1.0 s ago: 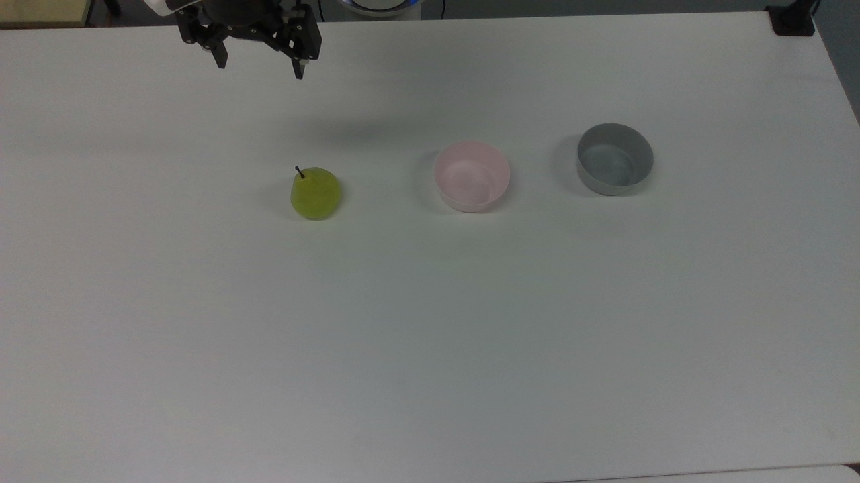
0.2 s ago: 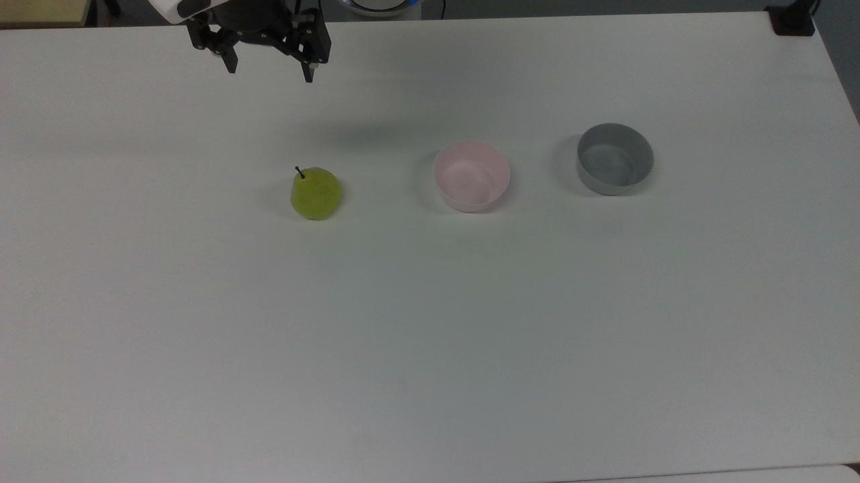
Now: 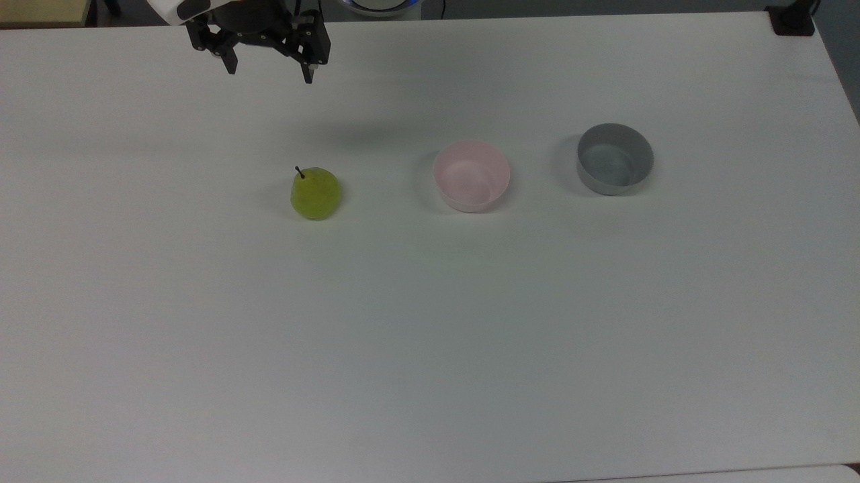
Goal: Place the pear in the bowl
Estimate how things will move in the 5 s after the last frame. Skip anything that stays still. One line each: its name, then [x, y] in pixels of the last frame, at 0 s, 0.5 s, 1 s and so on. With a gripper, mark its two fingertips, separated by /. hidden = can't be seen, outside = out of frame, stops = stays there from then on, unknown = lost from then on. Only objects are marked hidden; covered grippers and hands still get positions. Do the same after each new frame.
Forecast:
green pear: [316, 193] [316, 193] [316, 193] [316, 193] [315, 193] [328, 183] [374, 155] [445, 145] [482, 161] [479, 177] [479, 180]
gripper: [237, 66]/[307, 77] [238, 84]/[308, 94] [245, 107]/[313, 113] [274, 159]/[335, 160] [285, 185]/[340, 183] [274, 180]/[324, 180] [273, 136]/[330, 136] [454, 143]/[505, 138] [460, 166]/[507, 160] [456, 179]/[504, 172] [453, 178]/[508, 171]

